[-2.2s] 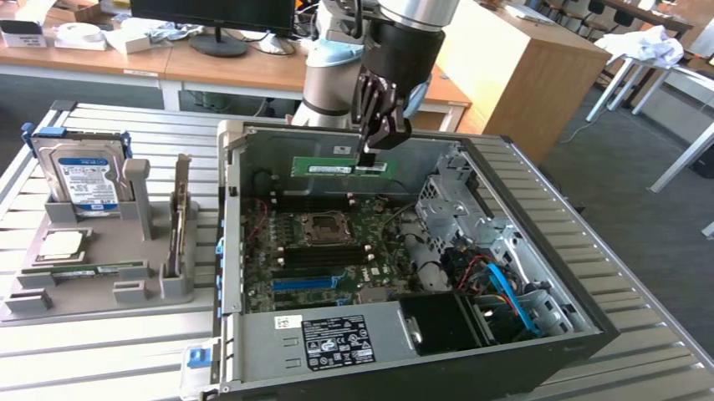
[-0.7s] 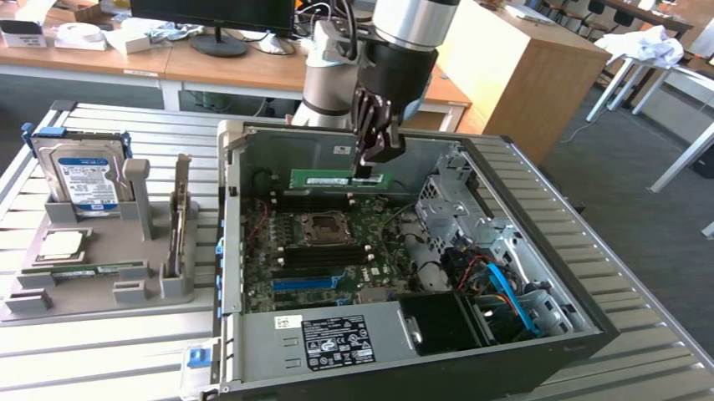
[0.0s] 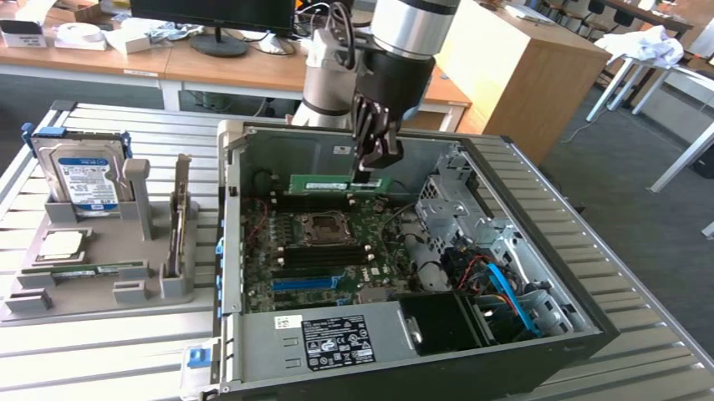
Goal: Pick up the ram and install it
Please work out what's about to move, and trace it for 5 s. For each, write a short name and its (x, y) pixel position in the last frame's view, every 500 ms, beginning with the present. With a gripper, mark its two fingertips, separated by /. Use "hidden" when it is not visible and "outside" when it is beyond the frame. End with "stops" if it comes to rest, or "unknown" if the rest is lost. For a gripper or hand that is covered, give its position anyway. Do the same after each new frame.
green RAM stick: (338, 185) (337, 188) (337, 190) (337, 191) (337, 192) (337, 194) (336, 197) (336, 199) (335, 202) stops
gripper: (358, 180)/(358, 181) (357, 184)/(357, 185) (356, 187)/(356, 188) (356, 187)/(356, 188) (356, 188)/(356, 189) (355, 190)/(355, 191) (354, 192)/(355, 193) (354, 195)/(354, 196) (353, 198)/(353, 199) stops

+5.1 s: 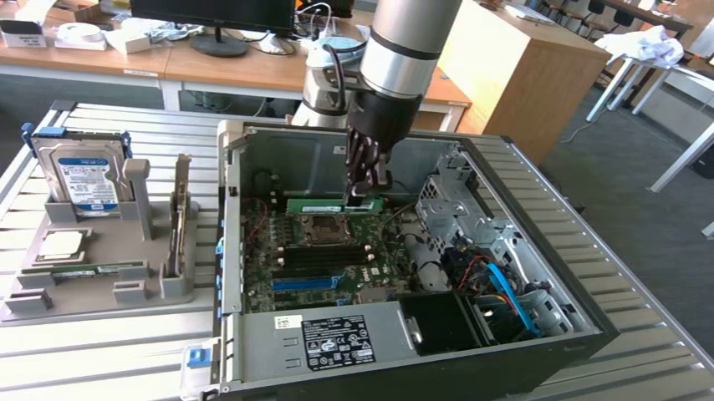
green RAM stick: (334, 207) (333, 210) (332, 212) (332, 214) (332, 218) (331, 220) stops
gripper: (351, 204)/(351, 205) (350, 206)/(351, 207) (350, 209)/(350, 209) (349, 211)/(349, 212) (348, 214)/(348, 215) (347, 217)/(348, 218) stops

